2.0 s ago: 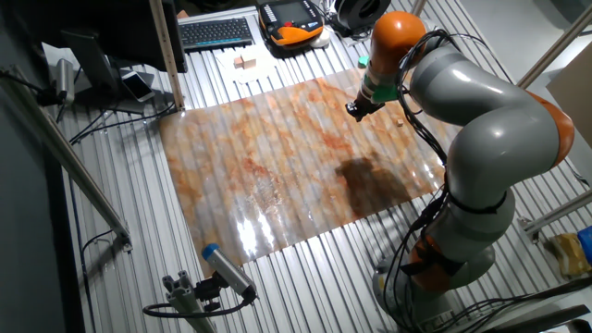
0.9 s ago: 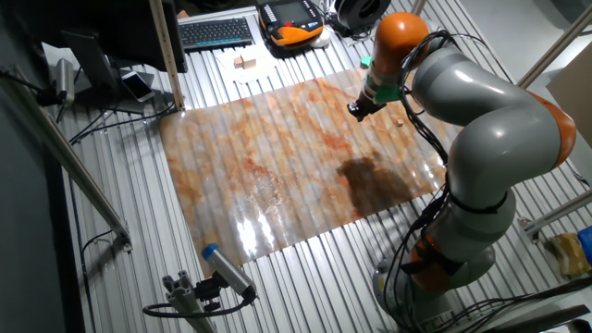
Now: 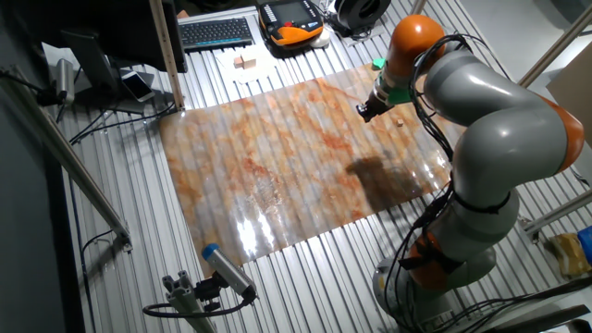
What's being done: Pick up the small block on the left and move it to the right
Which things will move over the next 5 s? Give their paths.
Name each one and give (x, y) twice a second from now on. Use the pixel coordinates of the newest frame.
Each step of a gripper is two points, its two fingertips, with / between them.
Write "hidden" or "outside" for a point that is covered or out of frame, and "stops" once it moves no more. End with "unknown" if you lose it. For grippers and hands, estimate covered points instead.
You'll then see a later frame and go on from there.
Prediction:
gripper: (365, 119)/(365, 119) (368, 118)/(368, 118) (370, 118)/(370, 118) (375, 116)/(375, 116) (378, 115)/(378, 115) (384, 112)/(384, 112) (390, 111)/(390, 111) (395, 111)/(395, 111) (399, 110)/(399, 110) stops

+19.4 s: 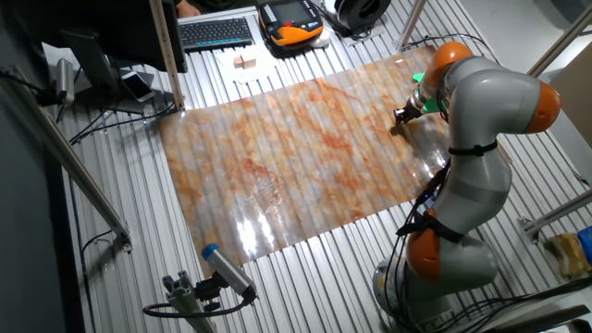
small wooden block: (400, 122) (400, 122) (400, 122) (400, 122) (400, 122) (400, 122) (400, 123) (400, 124) (395, 126) (391, 125) (388, 118)
gripper: (395, 121)/(401, 121) (394, 122)/(401, 121) (394, 122)/(401, 121) (394, 122)/(401, 122) (394, 122)/(401, 122) (395, 122)/(400, 122) (396, 123)/(400, 122) (396, 122)/(401, 121) (392, 124)/(396, 123) (388, 123)/(392, 123) (385, 116)/(390, 116)

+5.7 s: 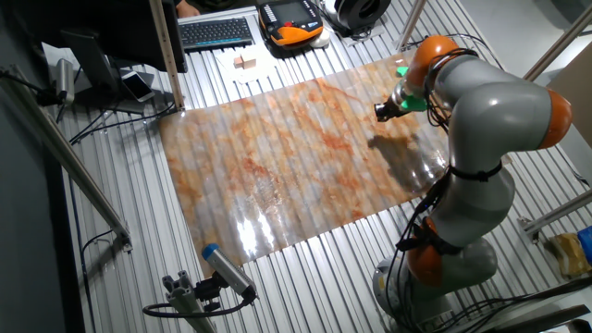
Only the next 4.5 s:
small wooden block: (380, 120) (375, 127) (373, 131) stops
gripper: (377, 118)/(382, 119) (373, 126)/(377, 126) stops

